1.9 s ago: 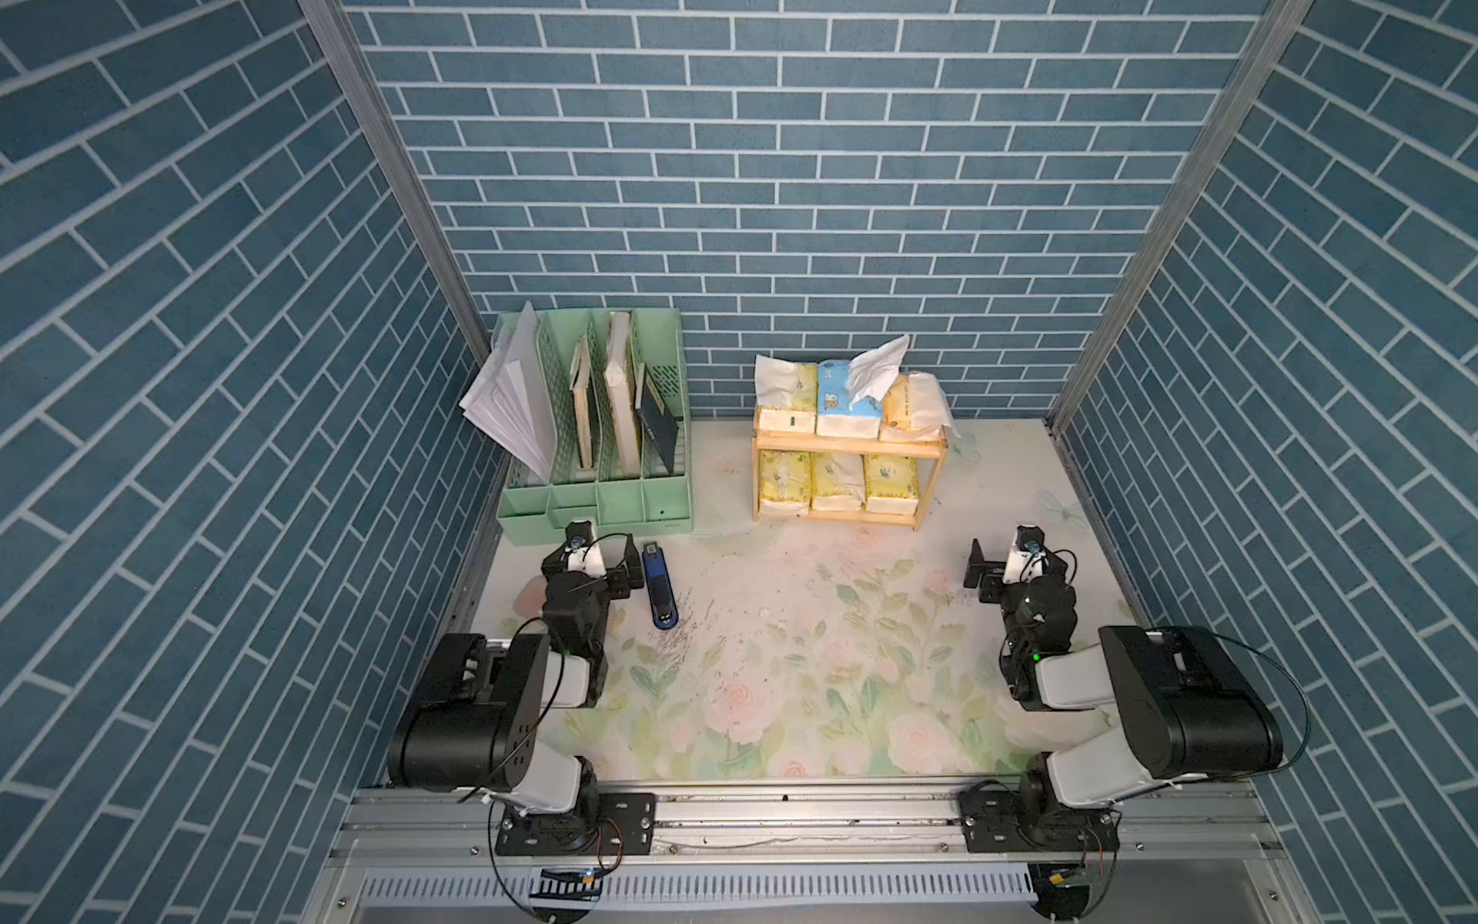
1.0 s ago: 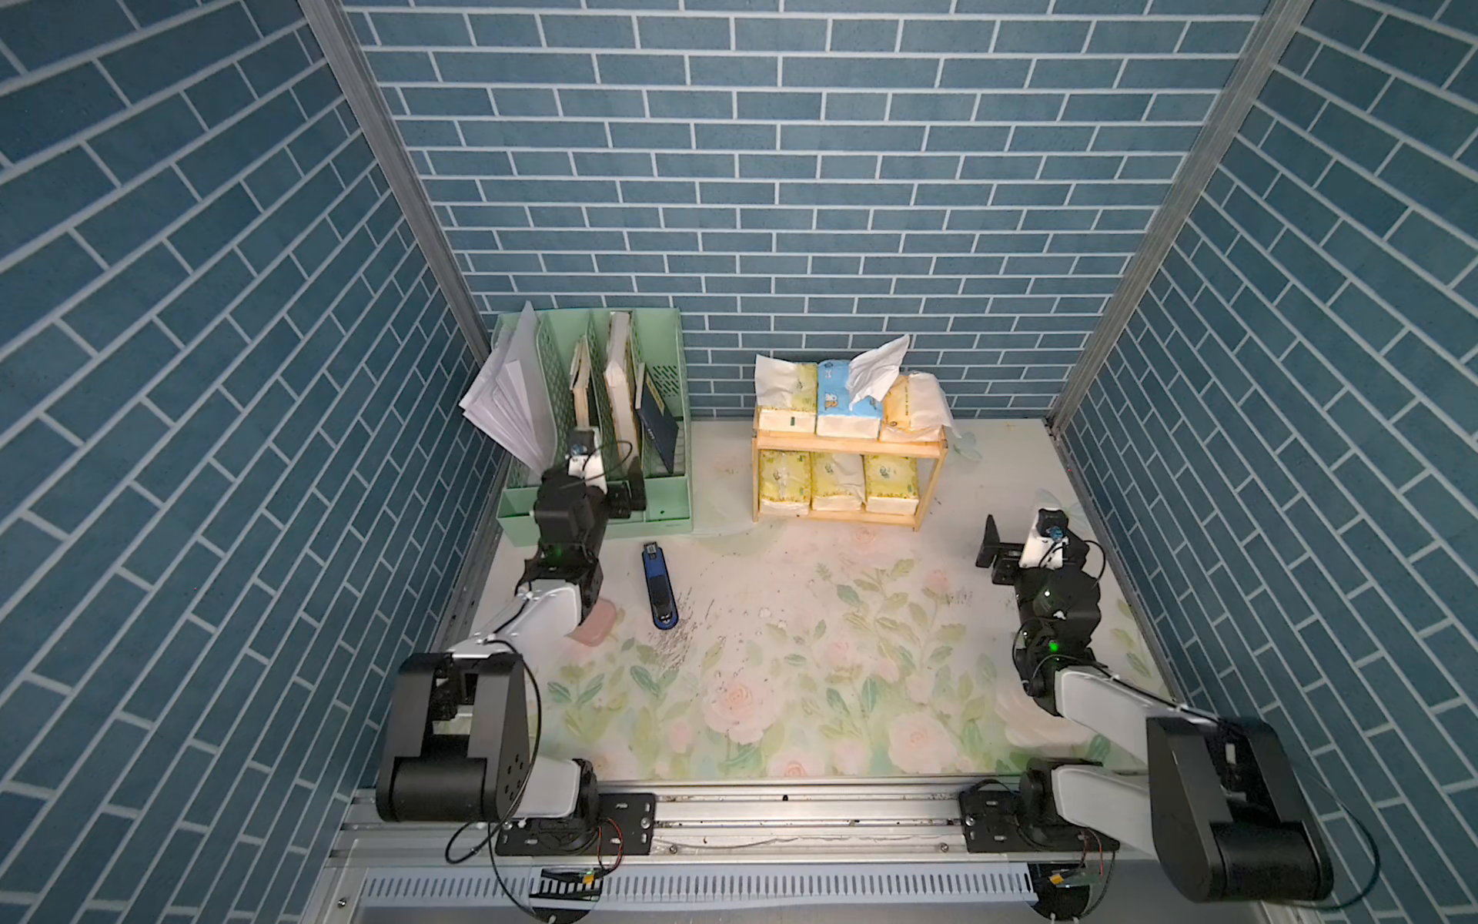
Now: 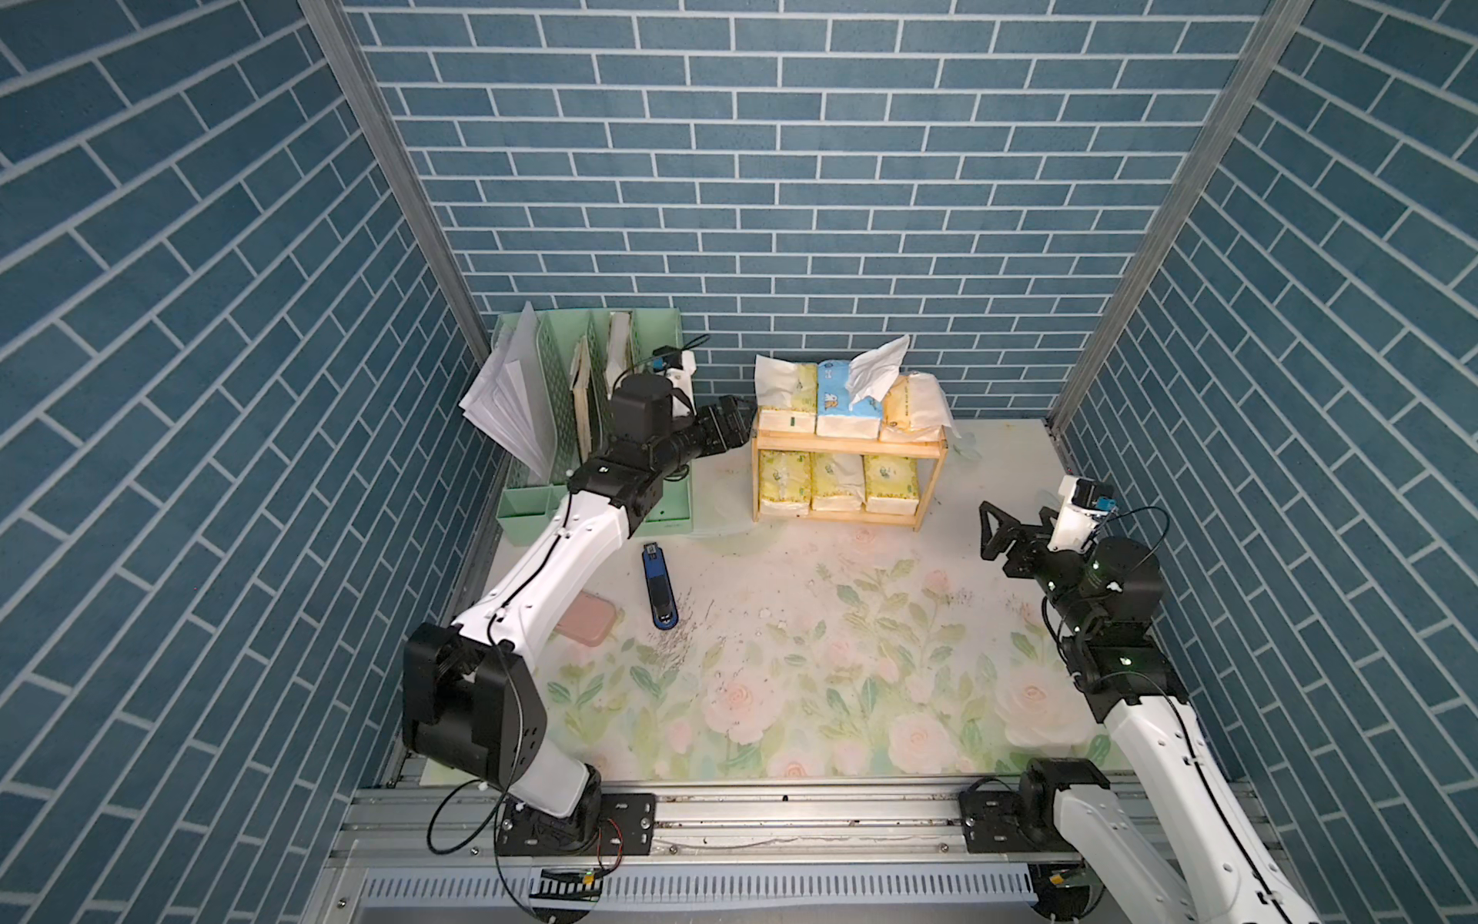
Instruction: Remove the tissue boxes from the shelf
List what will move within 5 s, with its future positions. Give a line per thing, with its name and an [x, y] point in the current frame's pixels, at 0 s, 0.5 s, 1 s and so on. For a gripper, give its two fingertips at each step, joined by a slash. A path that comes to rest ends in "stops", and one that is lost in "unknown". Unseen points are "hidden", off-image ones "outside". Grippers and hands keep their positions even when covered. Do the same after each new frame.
opened yellow tissue pack: [787, 397] [787, 397] [787, 397] [787, 397] [790, 396] [793, 392] [782, 397] [757, 475] [741, 544] [737, 567] [732, 575]
robot's left gripper: [715, 414]/[757, 404] [749, 404]/[781, 400] [757, 410]/[784, 408] [759, 404]/[783, 403] [771, 405]/[775, 404] [774, 401]/[778, 401] [755, 397]/[759, 397] [713, 464]/[718, 464] [718, 553]/[723, 553] [719, 576]/[723, 575] [715, 588]/[719, 587]

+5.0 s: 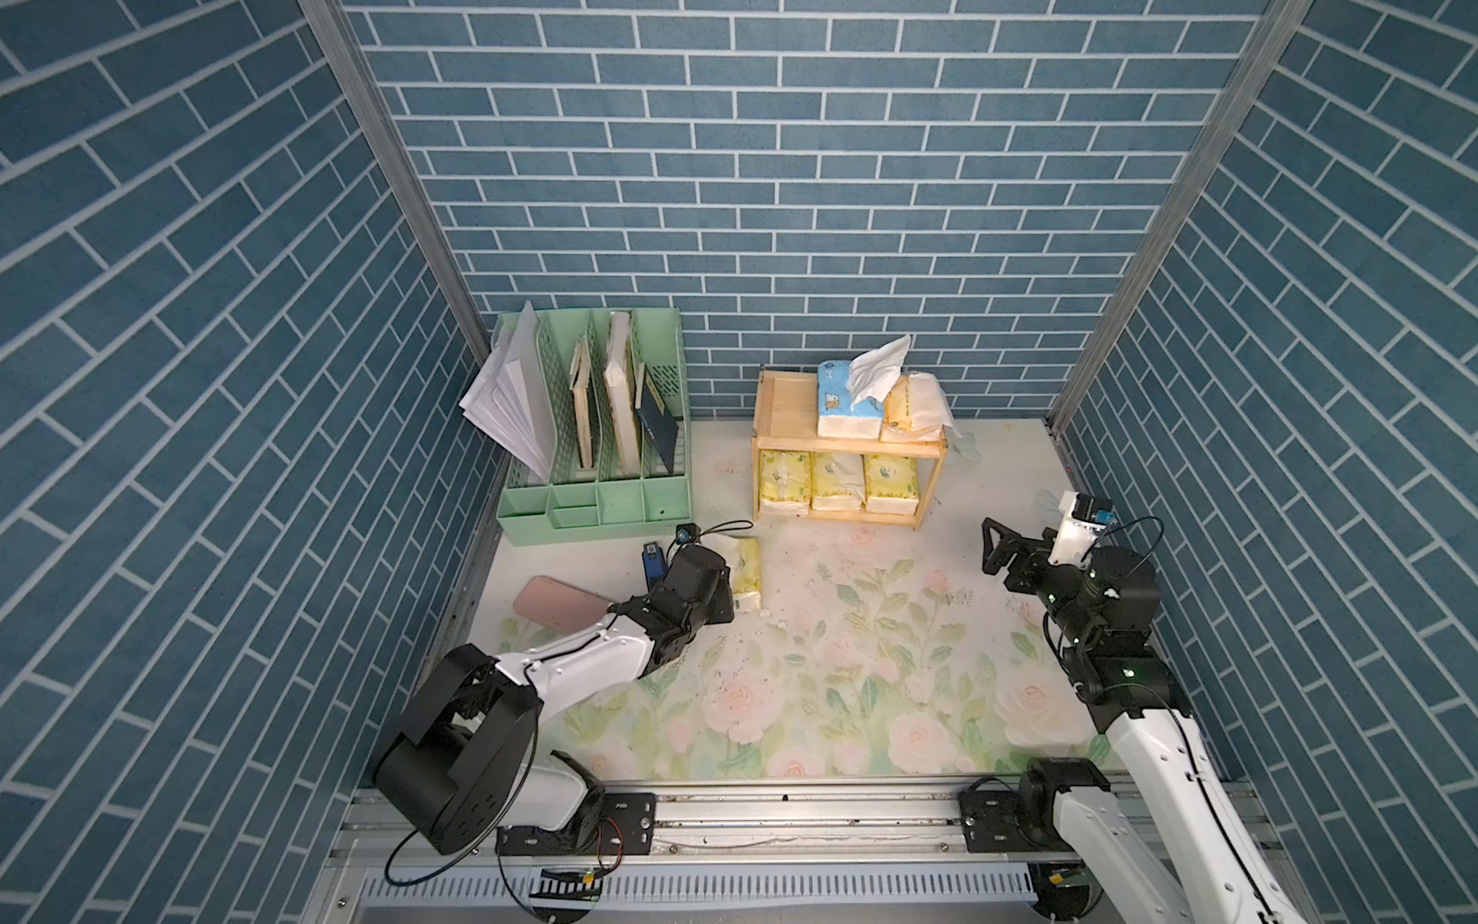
blue tissue pack: [850, 400] [850, 400] [850, 400] [850, 400] [850, 400] [850, 400] [847, 400] [845, 402] [838, 407] [822, 420] [822, 490]
robot's left gripper: [714, 588]/[719, 587] [684, 592]/[724, 587] [687, 501]/[749, 498] [758, 427]/[813, 424] [801, 408]/[841, 398] [817, 420]/[839, 413] [822, 413]/[830, 410] [819, 413]/[827, 411] [810, 417]/[817, 416] [791, 438]/[799, 436] [790, 506]/[798, 506]

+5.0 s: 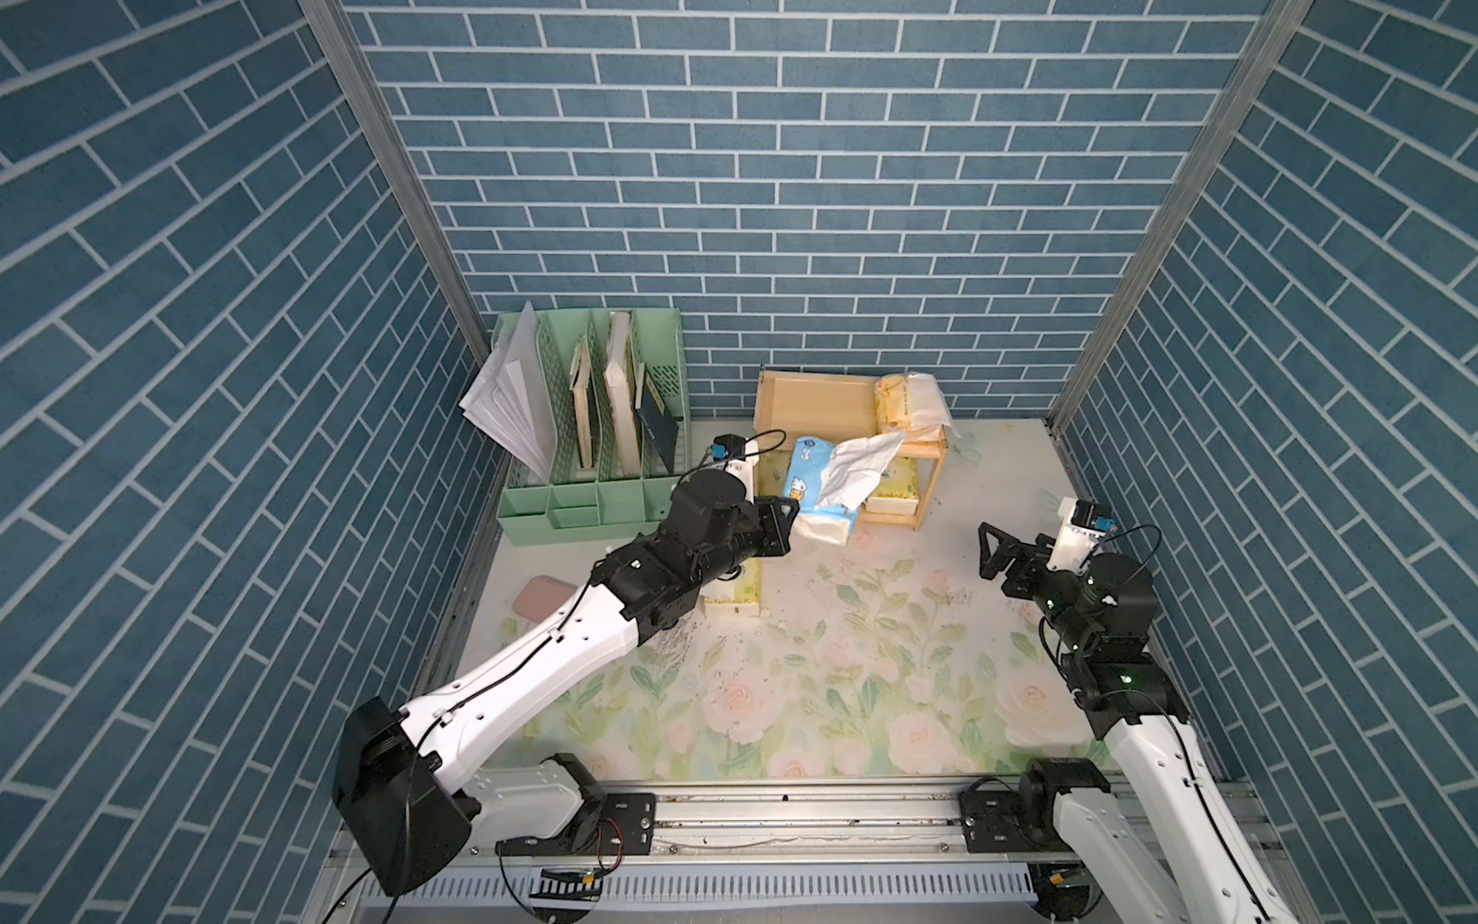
blue tissue pack: [822, 490] [823, 544] [818, 556] [813, 573] stops
robot's left gripper: [790, 506]/[798, 505] [797, 554]/[806, 553] [795, 569]/[804, 567] [791, 585]/[799, 583] [789, 591]/[797, 589] [778, 596]/[796, 592] [759, 576]/[798, 568] [713, 528]/[775, 516] [667, 523]/[731, 508] [655, 525]/[720, 511] [648, 529]/[713, 515]
robot's right gripper: [983, 526]/[1037, 537] [985, 525]/[1039, 536] [983, 528]/[1037, 538] [981, 529]/[1035, 540] [980, 531]/[1033, 543] [979, 533]/[1033, 544] [973, 517]/[1024, 527] [958, 459]/[988, 470] [947, 434]/[968, 449] [926, 418]/[944, 431] [924, 412]/[943, 426]

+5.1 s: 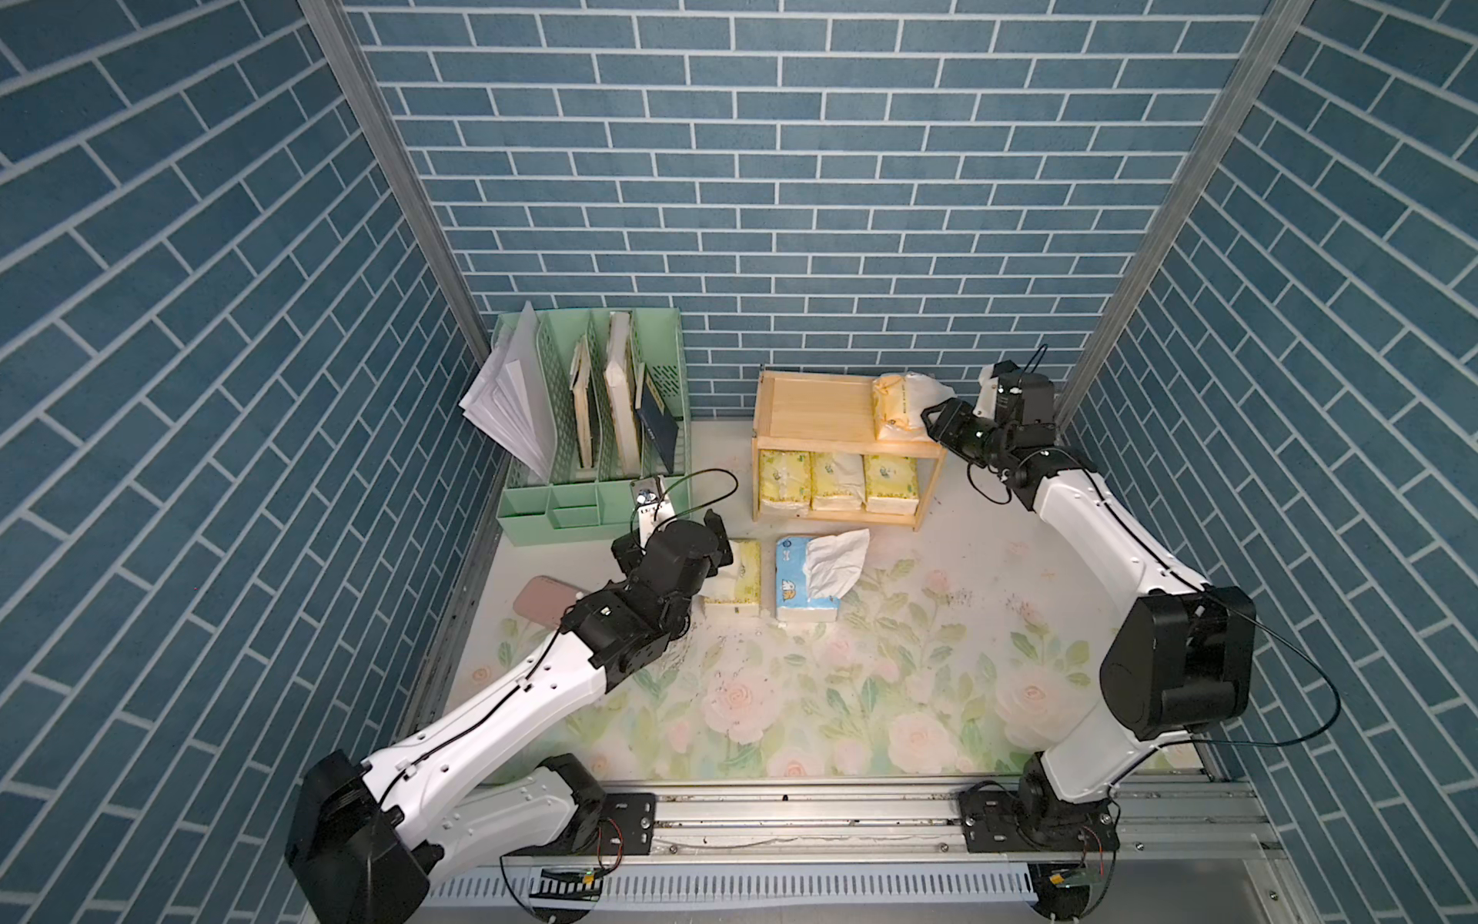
orange tissue pack: [908, 409] [902, 407] [892, 409] [907, 415] [921, 484] [918, 556] [914, 574] [911, 577] stops
robot's right gripper: [921, 412]/[940, 425] [917, 419]/[929, 426] [915, 421]/[917, 422] [935, 425]/[937, 426] [953, 499]/[955, 500] [943, 575]/[944, 577] [937, 589]/[938, 591] [933, 594]/[934, 596] [928, 604]/[932, 609] [926, 601]/[945, 619] [949, 568]/[982, 586]

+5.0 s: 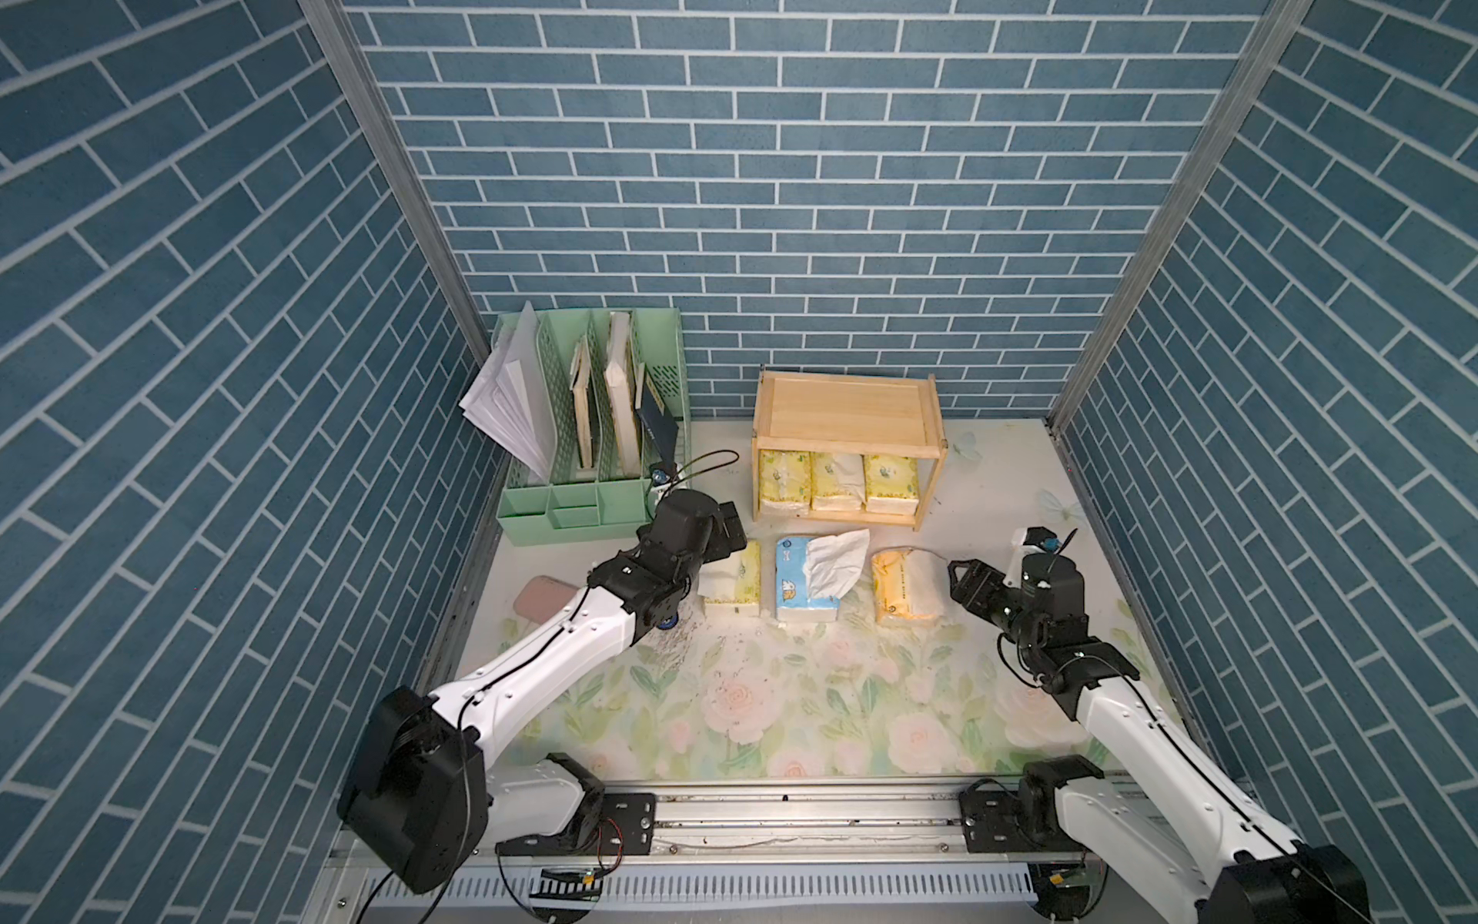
sealed yellow tissue pack: [785, 483] [785, 483] [785, 483] [785, 483] [785, 483] [785, 482] [787, 480] [787, 480] [786, 483] [770, 506] [732, 547]
robot's left gripper: [676, 525]/[733, 510] [725, 535]/[756, 507] [753, 523]/[767, 499] [770, 519]/[778, 495] [778, 516]/[783, 491] [780, 517]/[785, 494] [784, 507]/[785, 502] [784, 504]/[785, 501] [781, 501]/[782, 498] [762, 530]/[763, 528] [721, 572]/[722, 569]
robot's right gripper: [951, 565]/[984, 582] [968, 544]/[1003, 561] [981, 539]/[1018, 557] [983, 536]/[1024, 557] [989, 536]/[1031, 557] [991, 535]/[1035, 557] [991, 535]/[1035, 557] [991, 535]/[1034, 557] [990, 535]/[1034, 557] [983, 540]/[1026, 560] [979, 544]/[1021, 563]

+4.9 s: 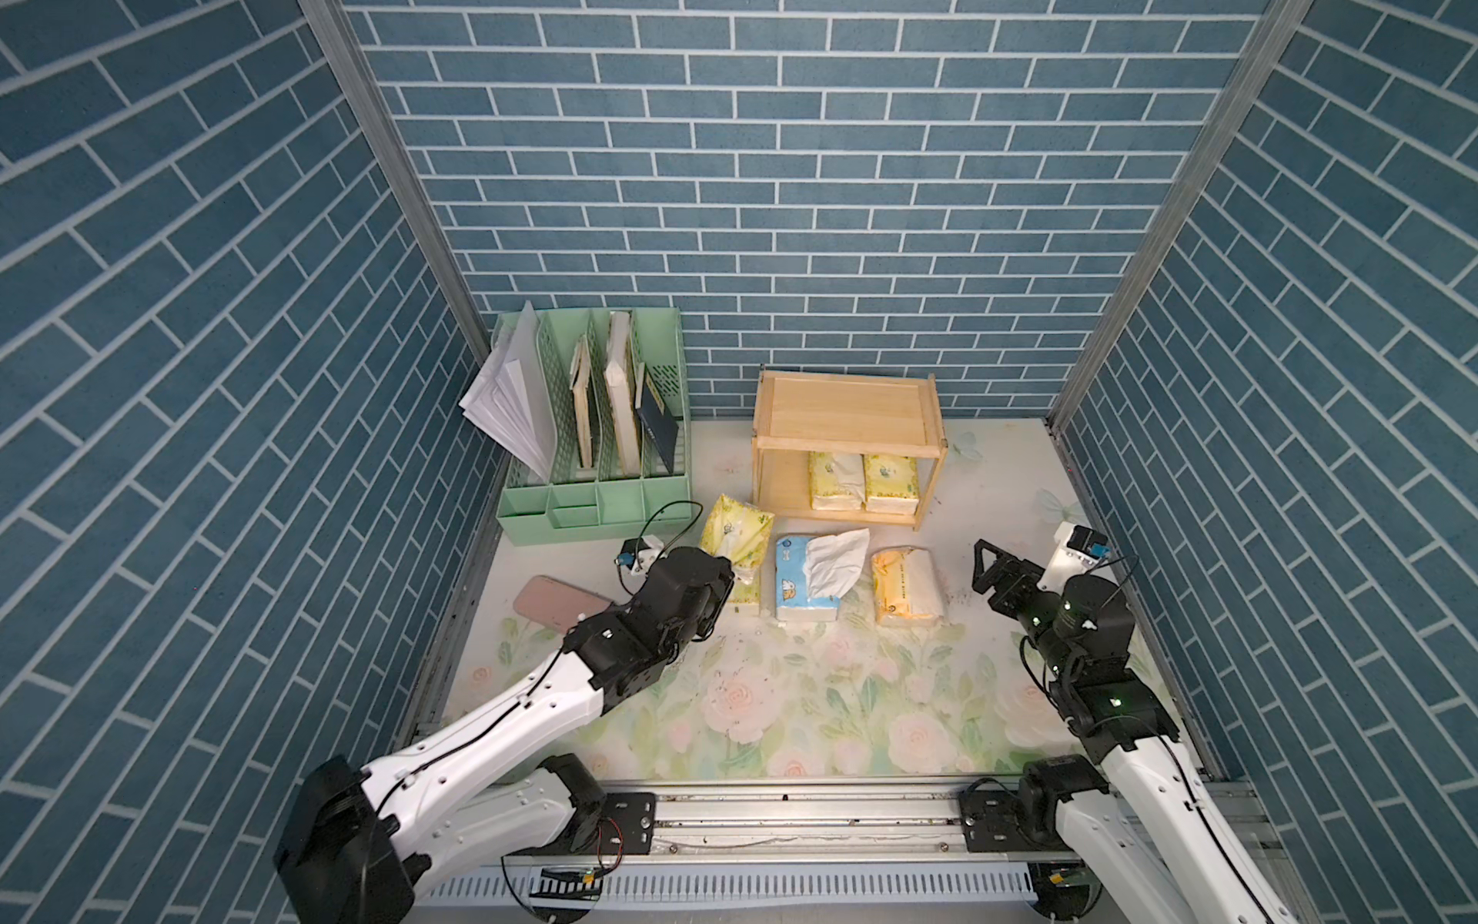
sealed yellow tissue pack: [734, 541] [719, 587] [708, 625] [719, 646] [729, 658] stops
robot's left gripper: [727, 565]/[728, 562] [702, 607]/[703, 604] [691, 648]/[693, 645] [700, 670]/[702, 667] [715, 688]/[724, 673] [709, 684]/[733, 641] [695, 603]/[744, 564] [653, 535]/[704, 502] [605, 537]/[654, 504] stops
robot's right gripper: [979, 543]/[1021, 563] [978, 543]/[1020, 562] [977, 543]/[1019, 562] [977, 542]/[1019, 561] [976, 542]/[1018, 561] [973, 543]/[1016, 561] [949, 537]/[995, 535] [900, 525]/[939, 508] [839, 517]/[872, 489] [832, 524]/[851, 491] [831, 517]/[841, 484]

